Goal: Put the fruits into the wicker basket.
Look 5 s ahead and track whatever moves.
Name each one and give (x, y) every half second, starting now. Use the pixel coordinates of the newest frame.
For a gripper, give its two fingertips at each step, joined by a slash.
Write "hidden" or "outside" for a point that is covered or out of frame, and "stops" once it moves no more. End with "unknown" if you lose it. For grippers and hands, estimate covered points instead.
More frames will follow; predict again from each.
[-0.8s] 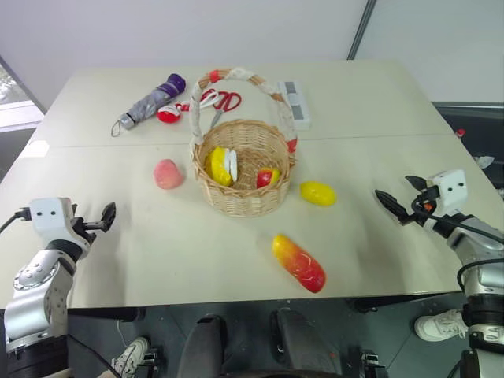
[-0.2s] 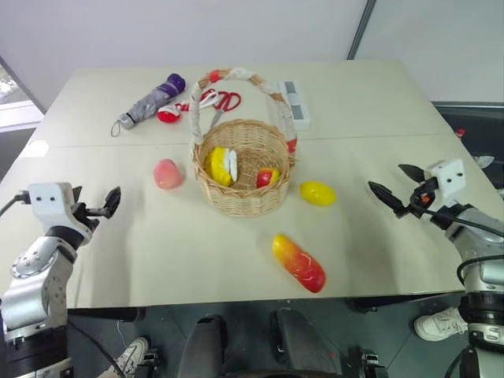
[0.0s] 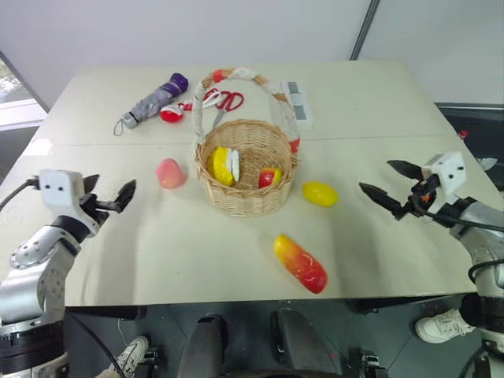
pink peach: (168, 174) (168, 174) (164, 168) (205, 153) (246, 154) (254, 161) stops
yellow lemon: (319, 193) (319, 193) hidden (319, 193) (319, 193) (321, 193) (306, 184) (271, 179) (248, 183) stops
red and yellow mango: (300, 264) (300, 264) (300, 264) (300, 264) (300, 264) (300, 264) (300, 264) (300, 264) (300, 264) (301, 263) (293, 217)
left gripper: (135, 180)/(100, 175) (176, 174)/(147, 161) (176, 170)/(149, 159) (218, 159)/(193, 142) (249, 168)/(228, 140) (253, 203)/(237, 166) (232, 209)/(216, 175) (223, 197)/(202, 167) (245, 206)/(226, 173) (256, 211)/(239, 177) (242, 206)/(224, 174)
right gripper: (359, 183)/(387, 161) (276, 224)/(288, 183) (253, 220)/(266, 177) (261, 207)/(277, 168) (295, 203)/(315, 172) (312, 202)/(331, 181) (296, 195)/(309, 172) (253, 183)/(267, 148) (281, 219)/(296, 182) (293, 261)/(307, 233) (285, 233)/(298, 207)

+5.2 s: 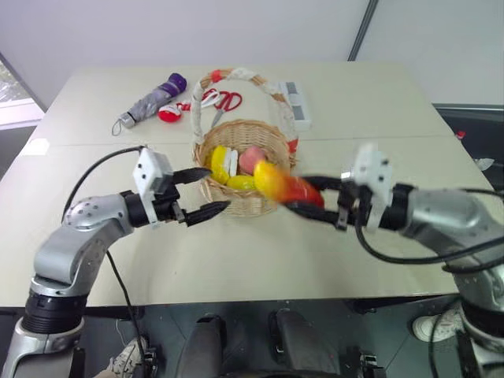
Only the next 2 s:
pink peach: (254, 161) (254, 161) (270, 156) (285, 151) (341, 135)
red and yellow mango: (288, 187) (238, 170) (252, 164) (267, 159) (313, 139)
wicker basket: (245, 154) (245, 154) (263, 149) (281, 143) (337, 126)
left gripper: (232, 202)/(213, 172) (221, 197)/(199, 167) (229, 195)/(207, 166) (237, 193)/(216, 164) (247, 193)/(225, 164)
right gripper: (282, 204)/(295, 178) (228, 169)/(250, 138) (268, 158)/(280, 134) (307, 147)/(311, 131) (377, 134)/(376, 123)

